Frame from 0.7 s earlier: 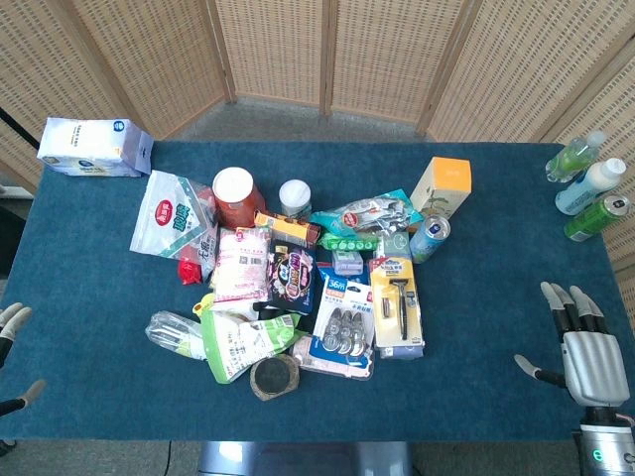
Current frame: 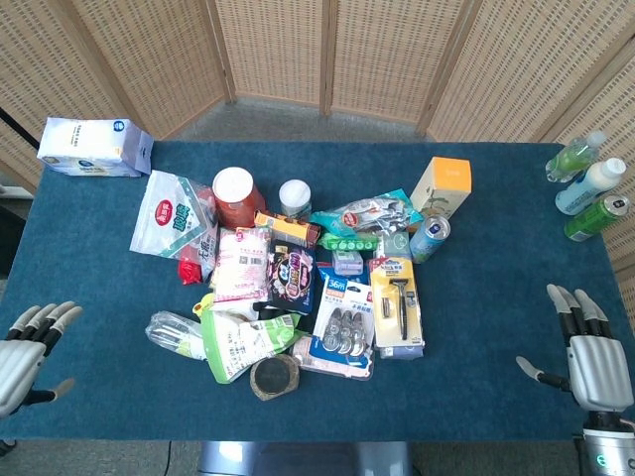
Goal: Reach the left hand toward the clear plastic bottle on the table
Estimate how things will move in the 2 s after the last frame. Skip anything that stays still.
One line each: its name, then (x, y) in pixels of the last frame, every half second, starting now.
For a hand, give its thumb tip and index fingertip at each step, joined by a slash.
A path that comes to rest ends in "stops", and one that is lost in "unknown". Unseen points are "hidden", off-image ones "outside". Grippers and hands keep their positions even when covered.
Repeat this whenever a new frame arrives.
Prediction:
clear plastic bottle: (185, 337) (185, 337) (185, 338) (176, 334) (162, 326)
left robot hand: (73, 380)/(81, 309) (133, 369)/(155, 306) (166, 361)/(188, 311) (167, 352)/(182, 312) (155, 345)/(165, 303)
right robot hand: (518, 358)/(550, 286) (523, 359)/(558, 287) (533, 362)/(572, 289) (534, 363)/(574, 290) (529, 361)/(569, 289)

